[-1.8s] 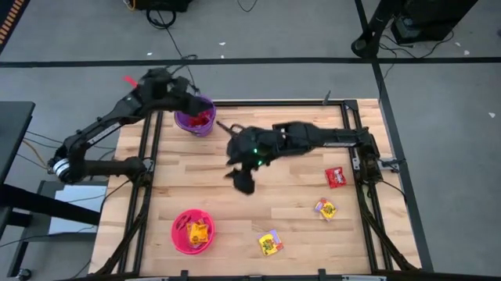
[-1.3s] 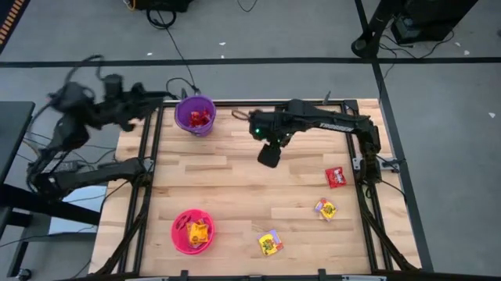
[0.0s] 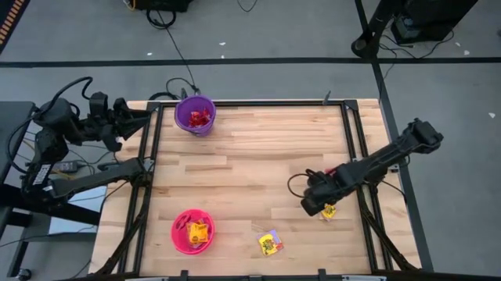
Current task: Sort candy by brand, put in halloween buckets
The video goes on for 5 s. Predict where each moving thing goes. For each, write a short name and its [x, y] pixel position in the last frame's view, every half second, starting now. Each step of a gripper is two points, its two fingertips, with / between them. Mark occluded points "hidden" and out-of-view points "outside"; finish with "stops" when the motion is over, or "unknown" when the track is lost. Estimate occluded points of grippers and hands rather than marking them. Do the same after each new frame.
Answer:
yellow candy packet: [326, 209] [326, 209] [323, 209] [321, 209] [288, 205] [271, 199] [250, 205] [214, 220] [188, 223] [186, 220] [191, 229]
robot's right gripper: [317, 208]/[325, 203] [319, 214]/[328, 210] [322, 215]/[330, 211] [325, 213]/[325, 213] [289, 206]/[289, 206] [270, 199]/[270, 199] [264, 203]/[263, 203] [215, 221]/[215, 221] [188, 226]/[188, 226] [187, 223]/[187, 223] [191, 230]/[191, 230]

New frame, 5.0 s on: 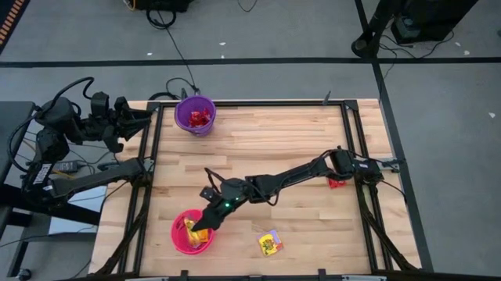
red candy packet: [336, 177] [336, 177] [336, 177] [336, 177] [336, 177] [336, 177] [336, 177] [336, 177] [336, 178] [334, 180] [316, 178]
robot's left gripper: [153, 113]/[152, 120] [153, 114]/[152, 122] [153, 114]/[152, 122] [155, 117]/[153, 125] [182, 111]/[181, 119] [178, 109]/[176, 116] [175, 105]/[173, 112] stops
robot's right gripper: [191, 230]/[191, 230] [190, 230]/[192, 228] [191, 232]/[193, 229] [201, 215]/[204, 210] [270, 179]/[276, 173] [295, 191]/[301, 186] [314, 180]/[320, 178] [328, 178]/[335, 176] [329, 181]/[336, 180] [326, 188]/[333, 187] [323, 187]/[323, 187]

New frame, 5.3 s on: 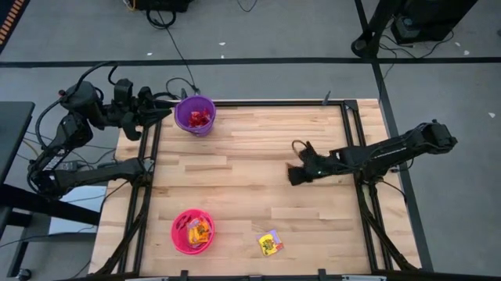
red candy packet: [293, 172] [266, 182] [234, 182] [195, 170] [193, 135] [206, 113] [196, 111] [195, 118] stops
robot's left gripper: [174, 104]/[172, 111] [174, 103]/[171, 110] [174, 104]/[171, 111] [177, 115]/[175, 121] [171, 114]/[168, 121] [171, 111]/[168, 118] [172, 110]/[170, 116] [172, 110]/[169, 116] [172, 111]/[169, 118] [172, 111]/[170, 118] [182, 132]/[180, 139]
robot's right gripper: [291, 179]/[291, 179] [265, 182]/[265, 182] [242, 195]/[242, 195] [197, 176]/[197, 176] [192, 142]/[192, 142] [208, 114]/[208, 114] [194, 116]/[194, 116] [191, 113]/[194, 112] [191, 110]/[194, 106] [237, 162]/[241, 154] [255, 199]/[263, 191]

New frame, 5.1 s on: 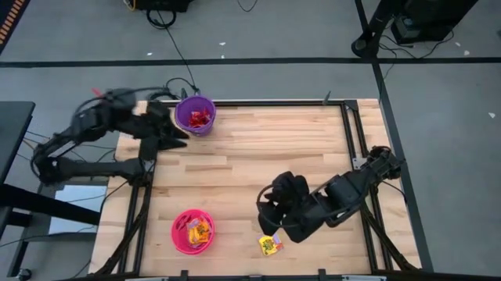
yellow and purple candy packet: [270, 243] [270, 243] [270, 243] [269, 243] [267, 245] [266, 246] [264, 225] [259, 189] [256, 172] stops
robot's left gripper: [189, 138]/[187, 145] [228, 177]/[222, 186] [227, 201]/[219, 210] [227, 209]/[220, 218] [227, 209]/[220, 218] [227, 208]/[219, 217] [226, 208]/[219, 218] [230, 203]/[223, 213] [245, 171]/[244, 181] [247, 164]/[247, 172] [247, 163]/[247, 172]
robot's right gripper: [257, 203]/[265, 195] [276, 229]/[285, 223] [270, 254]/[278, 250] [274, 243]/[281, 238] [270, 243]/[277, 239] [271, 244]/[272, 243] [267, 228]/[268, 228] [270, 182]/[270, 182] [264, 171]/[264, 171] stops

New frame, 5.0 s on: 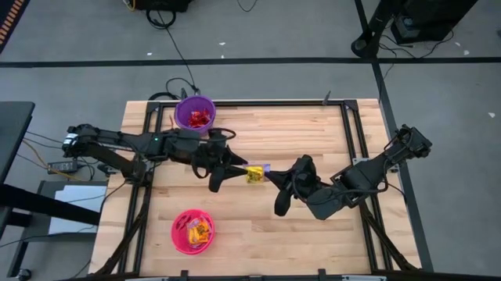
yellow and purple candy packet: [257, 173] [255, 173] [256, 173] [243, 166] [185, 198] [186, 230] [190, 233] stops
robot's left gripper: [247, 163]/[247, 172] [252, 165]/[252, 173] [252, 169]/[252, 170] [239, 163]/[239, 163] [184, 192]/[184, 192] [180, 225]/[180, 225] [188, 221]/[188, 226] [219, 174]/[221, 183] [167, 110]/[171, 118] [145, 120]/[148, 125] [169, 134]/[171, 137]
robot's right gripper: [266, 172]/[266, 172] [265, 173]/[265, 173] [265, 173]/[265, 173] [268, 176]/[271, 171] [276, 155]/[280, 149] [271, 150]/[274, 143] [271, 155]/[274, 148] [272, 153]/[274, 147] [323, 127]/[325, 120] [332, 131]/[333, 125] [321, 153]/[322, 147]

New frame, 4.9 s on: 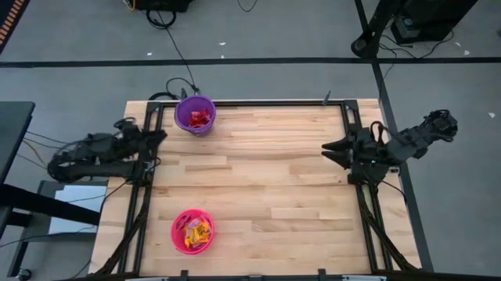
robot's left gripper: [163, 130]/[166, 134] [180, 146]/[183, 150] [179, 141]/[183, 146] [185, 144]/[189, 148] [183, 135]/[187, 138] [185, 135]/[189, 138] [191, 141]/[194, 147] [197, 149]/[198, 155] stops
robot's right gripper: [322, 153]/[322, 146] [321, 157]/[320, 152] [319, 166]/[318, 160] [316, 166]/[315, 159] [318, 147]/[317, 140] [317, 141]/[316, 135] [316, 140]/[316, 134] [316, 140]/[316, 135] [315, 145]/[314, 139] [312, 137]/[313, 132] [309, 144]/[311, 139]

